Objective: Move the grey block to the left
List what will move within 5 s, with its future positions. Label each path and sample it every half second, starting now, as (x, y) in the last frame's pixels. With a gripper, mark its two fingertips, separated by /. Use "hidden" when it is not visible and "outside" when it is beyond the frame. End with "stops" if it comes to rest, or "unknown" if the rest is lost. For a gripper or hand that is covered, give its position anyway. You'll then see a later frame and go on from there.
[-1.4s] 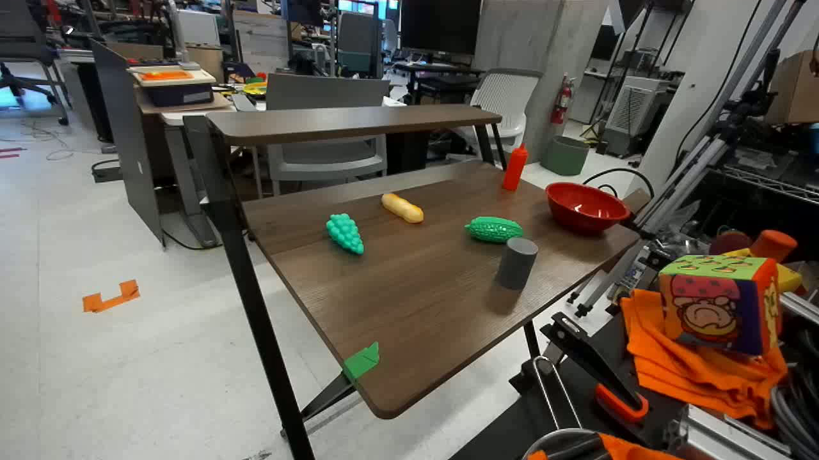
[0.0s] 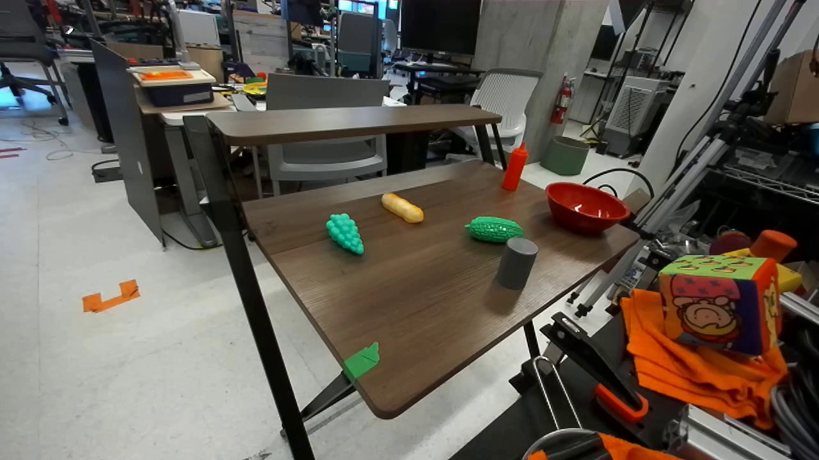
grey cylindrical block: (517, 263) (517, 263) (517, 263) (517, 263) (513, 261) (488, 248) (459, 253) (430, 279) (415, 280) (407, 281) (407, 281)
gripper: outside (598, 122)/(557, 139) (556, 195)/(521, 219) (538, 231)/(506, 260) (527, 252)/(509, 270) (497, 238)/(482, 254) (471, 241)/(456, 261) (438, 268)/(427, 288) (416, 270)/(408, 290) (415, 263)/(402, 300) (430, 198)/(407, 233)

